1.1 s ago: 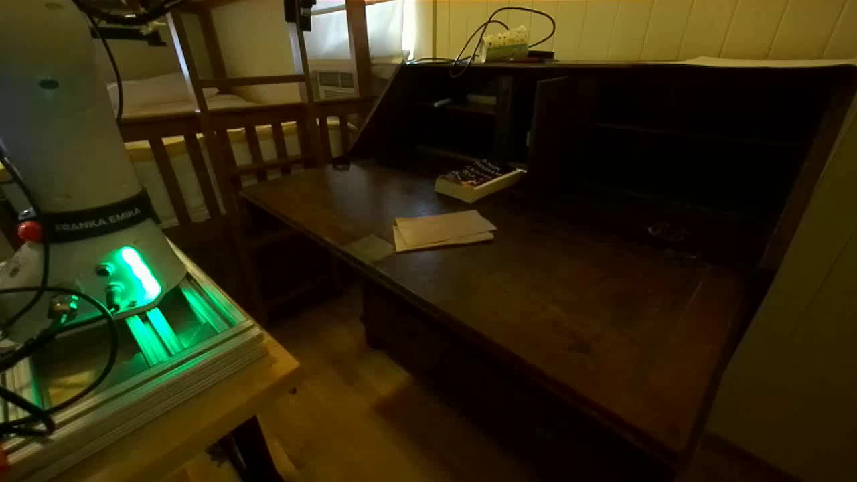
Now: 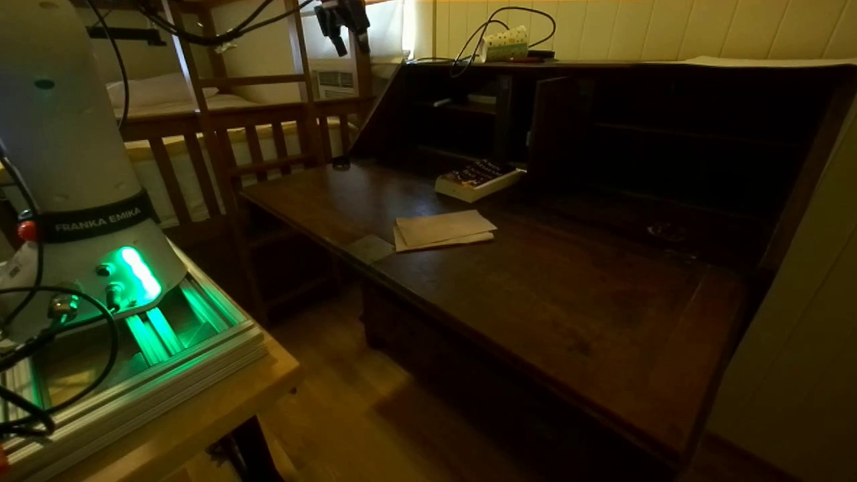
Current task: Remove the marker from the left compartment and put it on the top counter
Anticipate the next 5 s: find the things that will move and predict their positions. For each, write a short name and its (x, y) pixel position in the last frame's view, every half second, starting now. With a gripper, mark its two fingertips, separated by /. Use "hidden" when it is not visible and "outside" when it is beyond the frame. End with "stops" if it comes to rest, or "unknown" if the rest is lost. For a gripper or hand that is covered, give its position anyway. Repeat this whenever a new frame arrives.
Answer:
gripper: (365, 53)/(345, 55) (381, 60)/(360, 65) (388, 75)/(367, 77) (408, 91)/(386, 91) (413, 92)/(390, 91) (417, 89)/(395, 86) (435, 92)/(413, 90) (440, 94)/(417, 92) (445, 98)/(422, 98) (439, 100)/(418, 99) (445, 103)/(424, 102)

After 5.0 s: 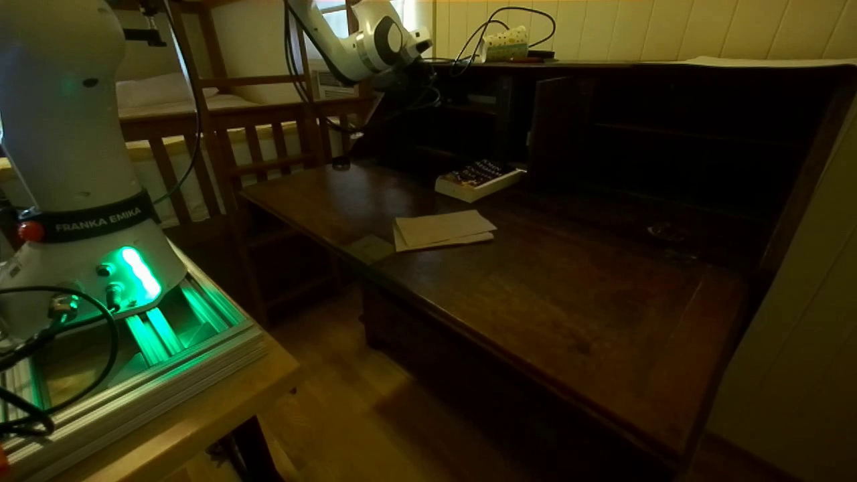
marker with dark cap: (442, 102) (442, 102) (430, 97) (418, 91) (406, 86) (413, 64) (421, 42) (430, 32) (443, 48) (445, 59) (445, 59)
gripper: (445, 103)/(424, 102) (445, 104)/(431, 103) (443, 103)/(438, 102) (437, 100)/(432, 99) (402, 87)/(397, 86) (378, 42)/(373, 40) (399, 18)/(393, 15) (427, 29)/(421, 27) (439, 46)/(433, 45) (443, 57)/(438, 56) (450, 33)/(435, 34)

